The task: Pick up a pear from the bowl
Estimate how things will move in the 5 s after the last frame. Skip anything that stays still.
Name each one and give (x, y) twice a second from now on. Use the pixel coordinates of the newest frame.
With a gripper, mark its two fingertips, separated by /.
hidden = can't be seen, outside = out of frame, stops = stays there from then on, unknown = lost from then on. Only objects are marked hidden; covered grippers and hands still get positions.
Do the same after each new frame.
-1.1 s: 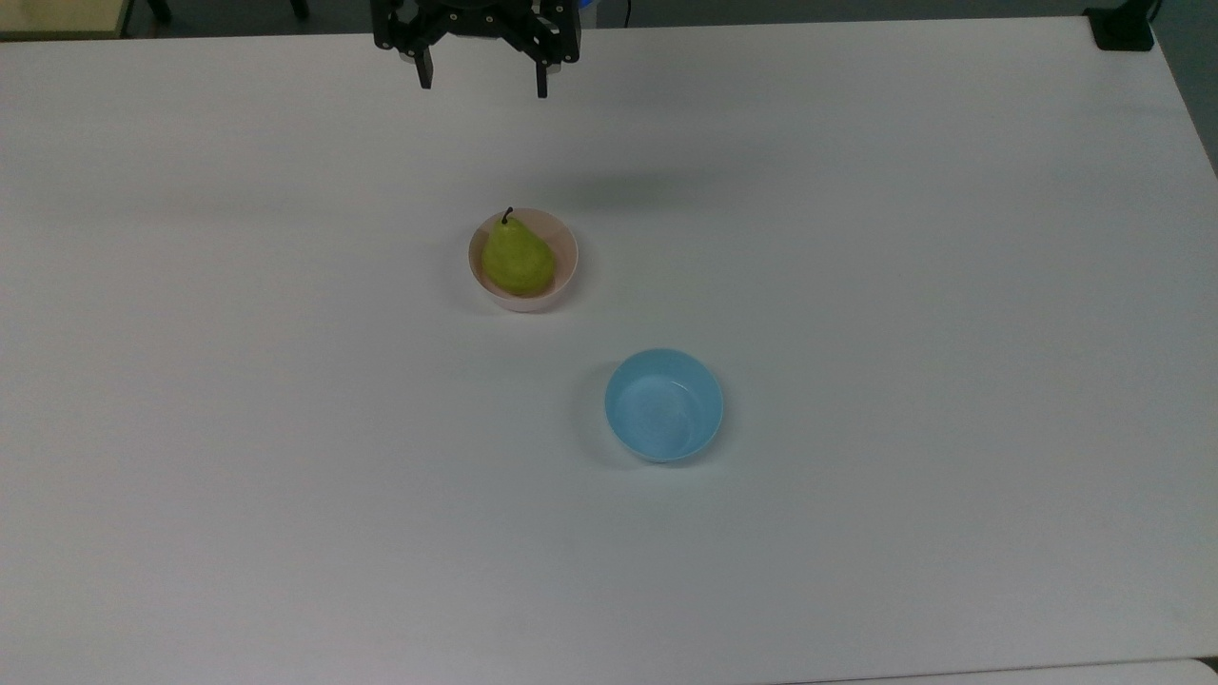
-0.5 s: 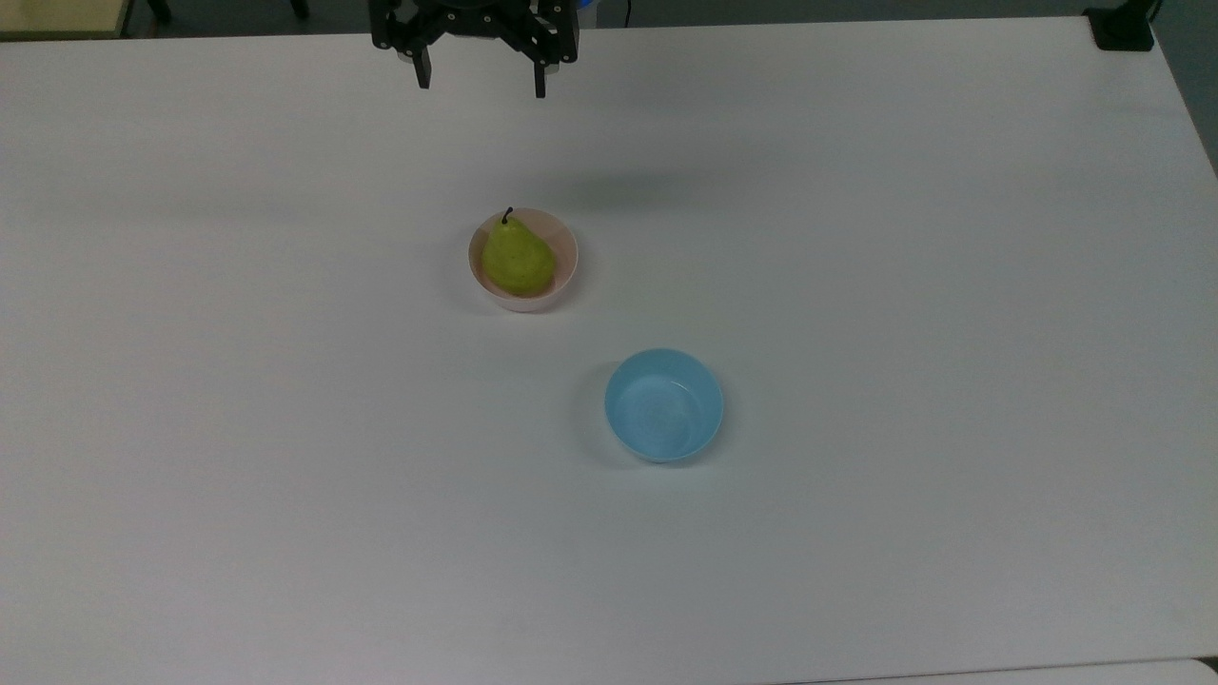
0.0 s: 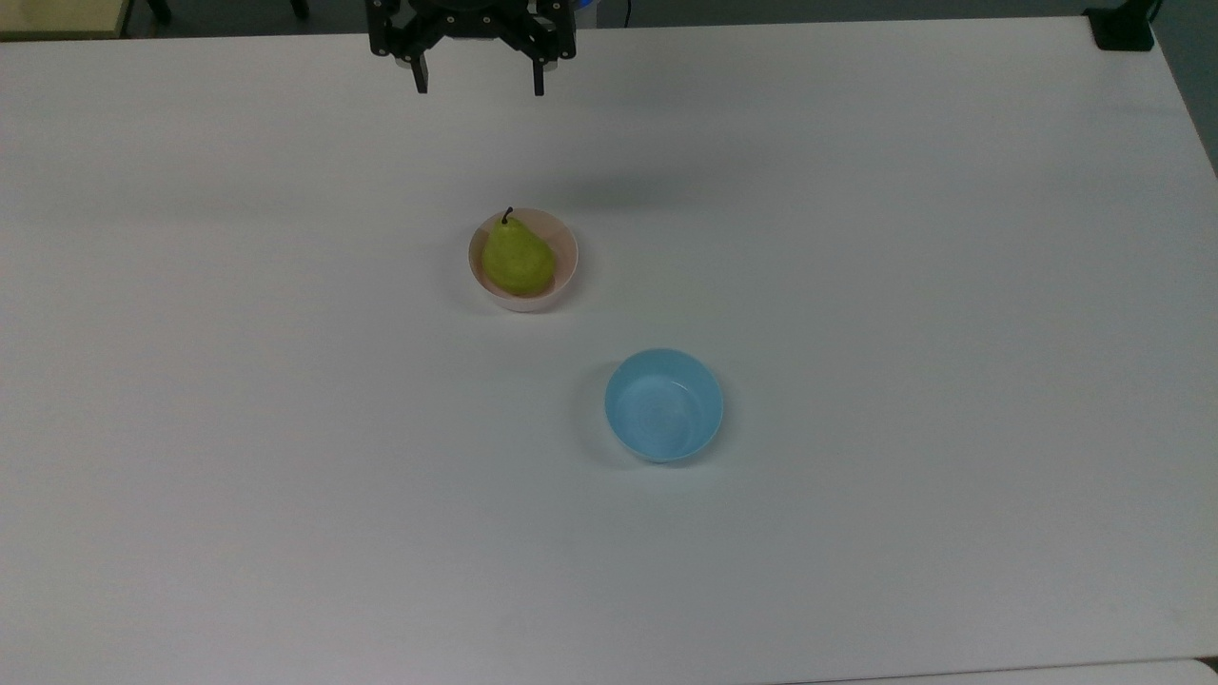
green pear: (518, 257) (518, 257) (518, 257) (518, 257) (517, 247) (509, 203) (490, 123) (391, 161) (358, 282) (353, 312) (352, 318)
gripper: (432, 91)/(533, 94) (454, 171)/(547, 165) (476, 249)/(557, 241) (498, 288)/(565, 280) (500, 289)/(562, 281) (484, 231)/(551, 224) (454, 132)/(531, 128) (350, 170)/(427, 173) (331, 291)/(399, 296) (326, 329)/(390, 334) (312, 328)/(395, 335)

